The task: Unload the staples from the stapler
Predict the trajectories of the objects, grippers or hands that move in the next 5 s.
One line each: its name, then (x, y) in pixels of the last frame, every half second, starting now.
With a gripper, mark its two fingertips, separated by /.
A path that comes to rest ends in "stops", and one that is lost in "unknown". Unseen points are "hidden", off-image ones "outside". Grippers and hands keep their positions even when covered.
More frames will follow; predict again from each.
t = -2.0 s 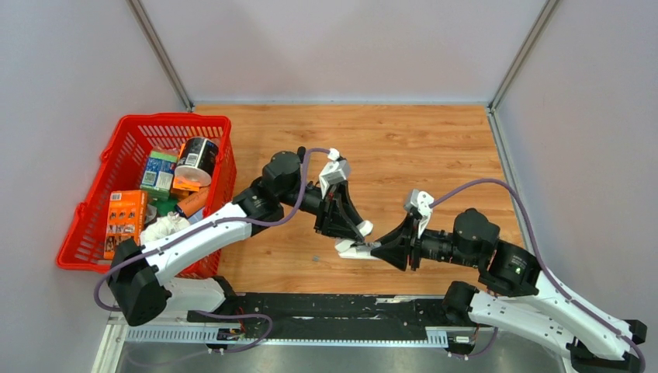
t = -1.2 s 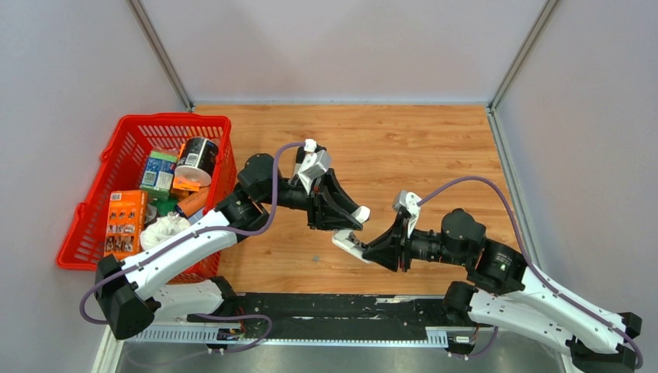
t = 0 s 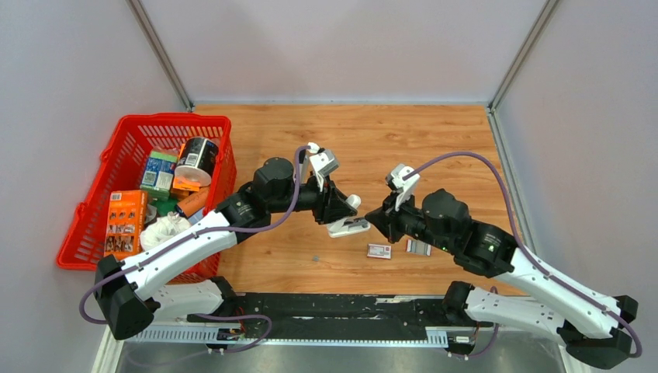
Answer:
white stapler: (347, 221) (341, 217) (333, 220) (324, 229) (316, 240) (316, 240) (318, 234) (322, 222) (324, 207) (332, 211) (339, 219)
robot's left gripper: (353, 205)/(357, 211) (349, 199)/(353, 204) (341, 199)/(347, 202) (331, 207)/(337, 209) (324, 213)/(330, 215) (324, 213)/(330, 215) (324, 214)/(330, 216) (327, 205)/(333, 207) (324, 192)/(330, 195) (338, 200)/(344, 204) (349, 210)/(352, 214)
robot's right gripper: (366, 215)/(366, 215) (351, 213)/(351, 213) (339, 223)/(339, 222) (326, 236)/(326, 235) (313, 248)/(313, 248) (315, 245)/(315, 245) (317, 246)/(317, 246) (332, 238)/(332, 238) (342, 236)/(342, 236) (344, 222)/(344, 222) (351, 213)/(351, 213)

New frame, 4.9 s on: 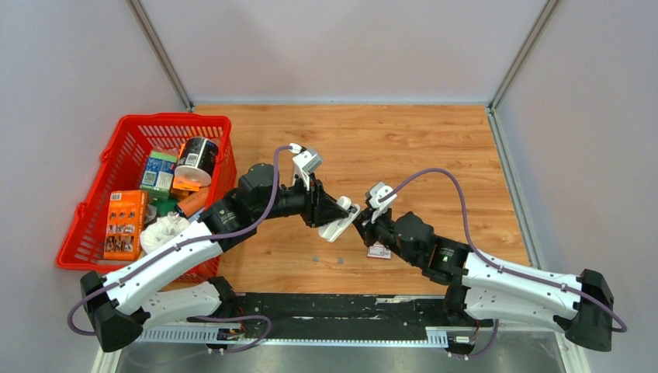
white stapler: (338, 219) (343, 215) (345, 211) (335, 204) (321, 183) (322, 166) (323, 173) stops
robot's left gripper: (344, 207)/(348, 212) (354, 209)/(357, 213) (358, 201)/(362, 206) (343, 195)/(349, 199) (325, 174)/(331, 177) (323, 156)/(329, 157) (322, 164)/(329, 165) (322, 160)/(334, 163) (317, 149)/(336, 152) (311, 186)/(329, 190) (296, 199)/(313, 206)
robot's right gripper: (348, 216)/(349, 215) (347, 211)/(347, 211) (349, 219)/(350, 219) (366, 210)/(366, 210) (363, 215)/(365, 214) (358, 218)/(361, 216) (358, 219)/(362, 215) (359, 220)/(366, 214) (357, 227)/(371, 216) (344, 254)/(357, 239) (332, 273)/(342, 250)

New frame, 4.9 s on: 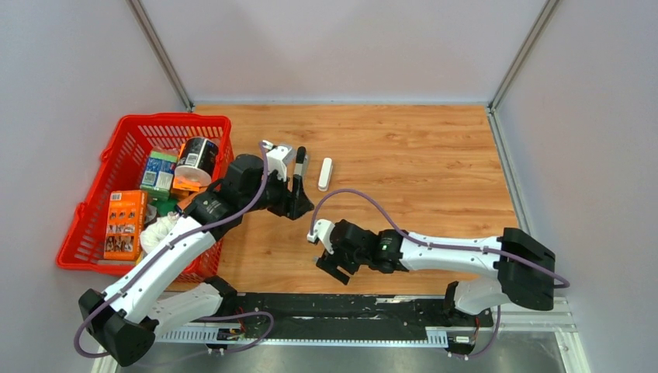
robot's left gripper: (296, 198)/(313, 205) (296, 209)/(311, 217) (297, 214)/(312, 223) (295, 215)/(309, 224) (292, 215)/(307, 223) stops
robot's right gripper: (332, 273)/(343, 250) (338, 278)/(340, 251) (341, 272)/(343, 249) (338, 269)/(339, 249) (339, 266)/(340, 250) (337, 265)/(338, 254) (336, 264)/(338, 254) (340, 264)/(341, 254) (340, 262)/(341, 256) (340, 261)/(340, 258) (342, 251)/(343, 248)

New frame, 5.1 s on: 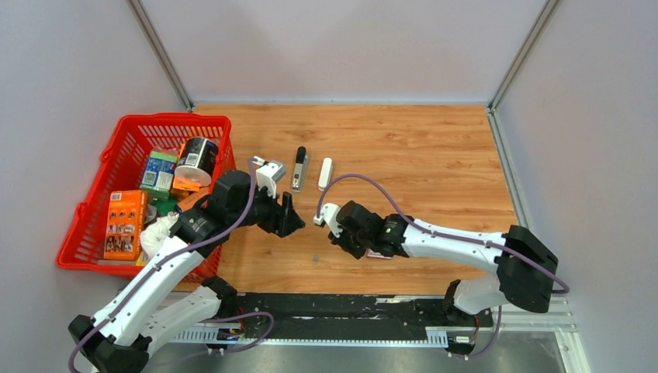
robot's left gripper: (289, 214)/(304, 223) (289, 215)/(304, 224) (290, 215)/(305, 224) (291, 216)/(306, 225) (291, 216)/(306, 225) (291, 216)/(306, 225) (291, 216)/(306, 225) (291, 216)/(306, 225) (291, 217)/(306, 225) (284, 215)/(300, 223) (270, 208)/(288, 217)
robot's right gripper: (344, 248)/(346, 245) (385, 239)/(387, 237) (412, 241)/(415, 241) (422, 241)/(425, 242) (423, 242)/(426, 243) (419, 243)/(421, 244) (419, 244)/(422, 245) (418, 244)/(424, 245) (408, 232)/(418, 234) (357, 235)/(367, 231) (322, 255)/(330, 241)

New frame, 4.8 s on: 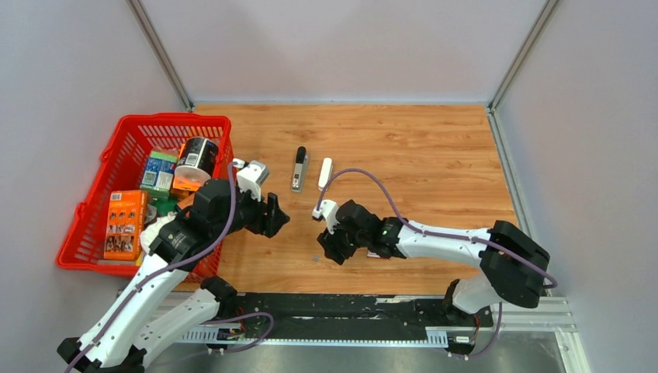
robot's right gripper: (326, 254)/(334, 241) (314, 266)/(319, 250) (311, 263)/(316, 246) (313, 264)/(317, 251) (314, 260)/(316, 256) (319, 255)/(321, 252) (353, 232)/(355, 230) (402, 235)/(405, 235) (418, 241)/(421, 242) (420, 244)/(423, 245) (419, 246)/(422, 247)

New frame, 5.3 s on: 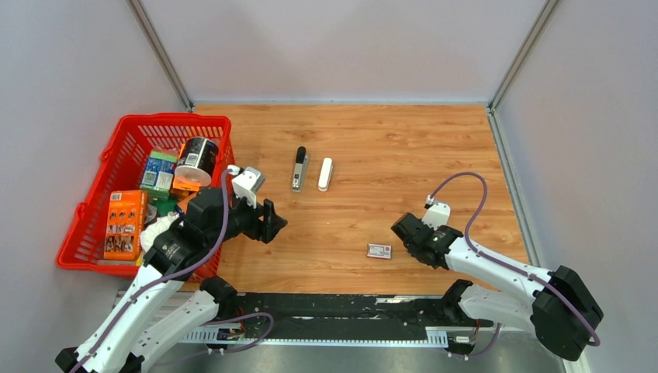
robot's left gripper: (269, 210)/(287, 220) (269, 210)/(287, 220) (272, 211)/(290, 222) (287, 220)/(303, 226) (302, 217)/(316, 220) (307, 215)/(321, 219) (308, 215)/(321, 219) (308, 215)/(321, 219) (307, 216)/(321, 220) (307, 216)/(321, 220) (315, 229)/(328, 233)
robot's right gripper: (419, 246)/(422, 247) (418, 247)/(423, 249) (422, 240)/(432, 244) (430, 236)/(438, 240) (432, 242)/(438, 246) (430, 248)/(436, 251) (429, 247)/(434, 249) (429, 247)/(432, 249) (427, 248)/(430, 249) (427, 248)/(427, 248) (422, 247)/(422, 247)

